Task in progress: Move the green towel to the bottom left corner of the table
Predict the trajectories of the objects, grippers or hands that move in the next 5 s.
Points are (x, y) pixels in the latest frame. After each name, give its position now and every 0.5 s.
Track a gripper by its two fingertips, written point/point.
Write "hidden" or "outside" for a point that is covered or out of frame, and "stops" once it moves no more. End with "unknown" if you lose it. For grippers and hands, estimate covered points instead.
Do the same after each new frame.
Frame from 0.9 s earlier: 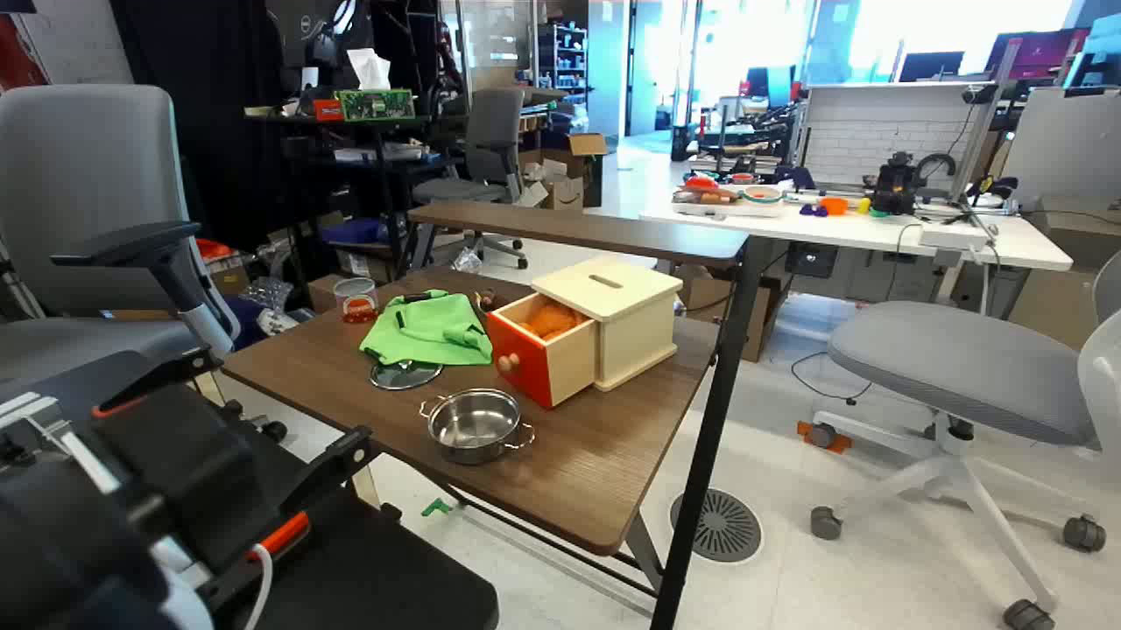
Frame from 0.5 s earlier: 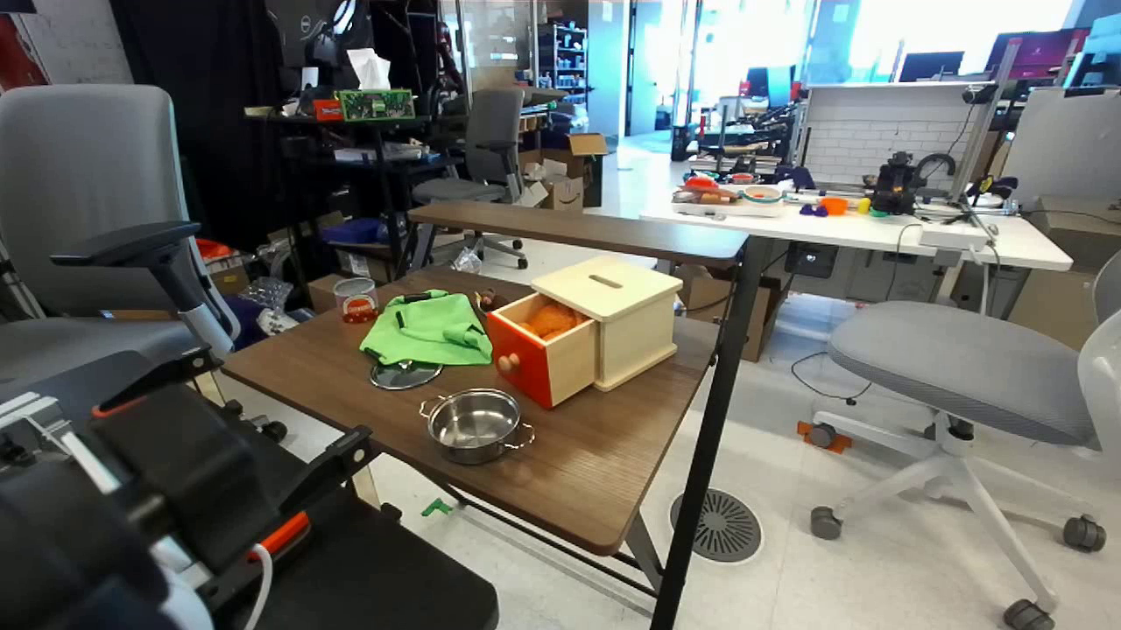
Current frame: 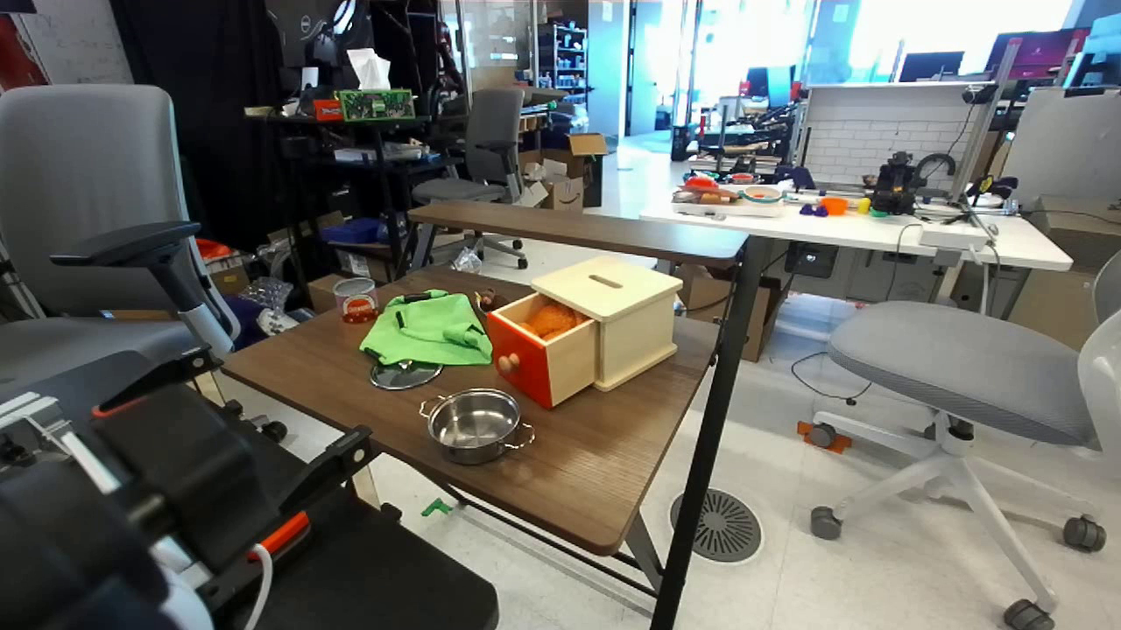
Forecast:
gripper: outside outside outside (236, 115)/(193, 114) (327, 239)/(298, 220) (403, 276)/(382, 256) (401, 276)/(380, 256) (410, 270)/(390, 249) (434, 271)/(422, 249) (445, 301)/(435, 280) (453, 312)/(440, 297)

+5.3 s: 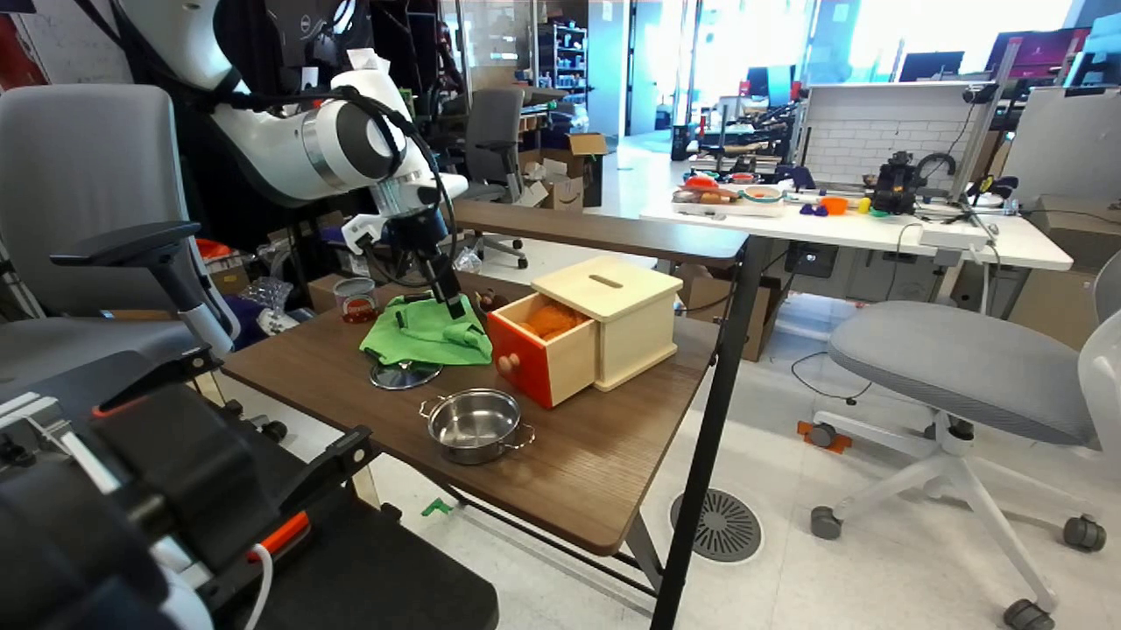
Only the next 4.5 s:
green towel: (427, 329) (427, 330) (427, 331) (425, 335) (414, 343) (395, 354) (374, 359) (354, 359) (337, 359) (319, 359)
gripper: (459, 315)/(445, 301) (456, 319)/(440, 304) (450, 327)/(433, 311) (449, 333)/(430, 319) (439, 349)/(414, 335) (418, 356)/(386, 343) (394, 350)/(354, 340) (372, 358)/(323, 354) (354, 361)/(300, 362) (341, 359)/(285, 362)

